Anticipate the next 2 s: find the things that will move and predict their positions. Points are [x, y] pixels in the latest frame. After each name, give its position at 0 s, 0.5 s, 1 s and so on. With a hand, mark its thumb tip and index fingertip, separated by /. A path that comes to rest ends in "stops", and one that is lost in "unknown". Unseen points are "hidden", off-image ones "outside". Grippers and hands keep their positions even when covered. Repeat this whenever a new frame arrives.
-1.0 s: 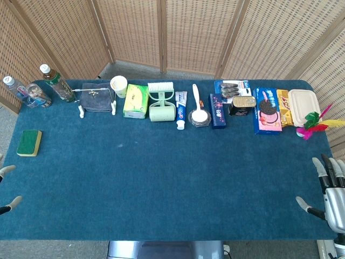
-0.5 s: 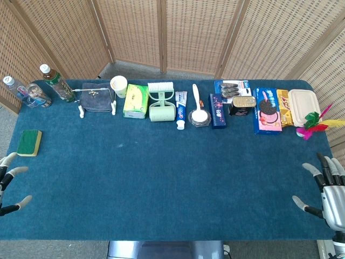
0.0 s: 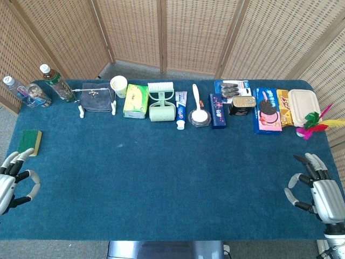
left robot hand: [39, 185]/[38, 182] [62, 184]/[61, 182] [88, 185]/[88, 182] [119, 193]/[119, 190] [128, 195]/[129, 193]
right robot hand: [286, 189]/[290, 187] [266, 186]/[270, 186] [246, 186]/[251, 186] [235, 186]/[240, 186] [234, 188]/[239, 188]

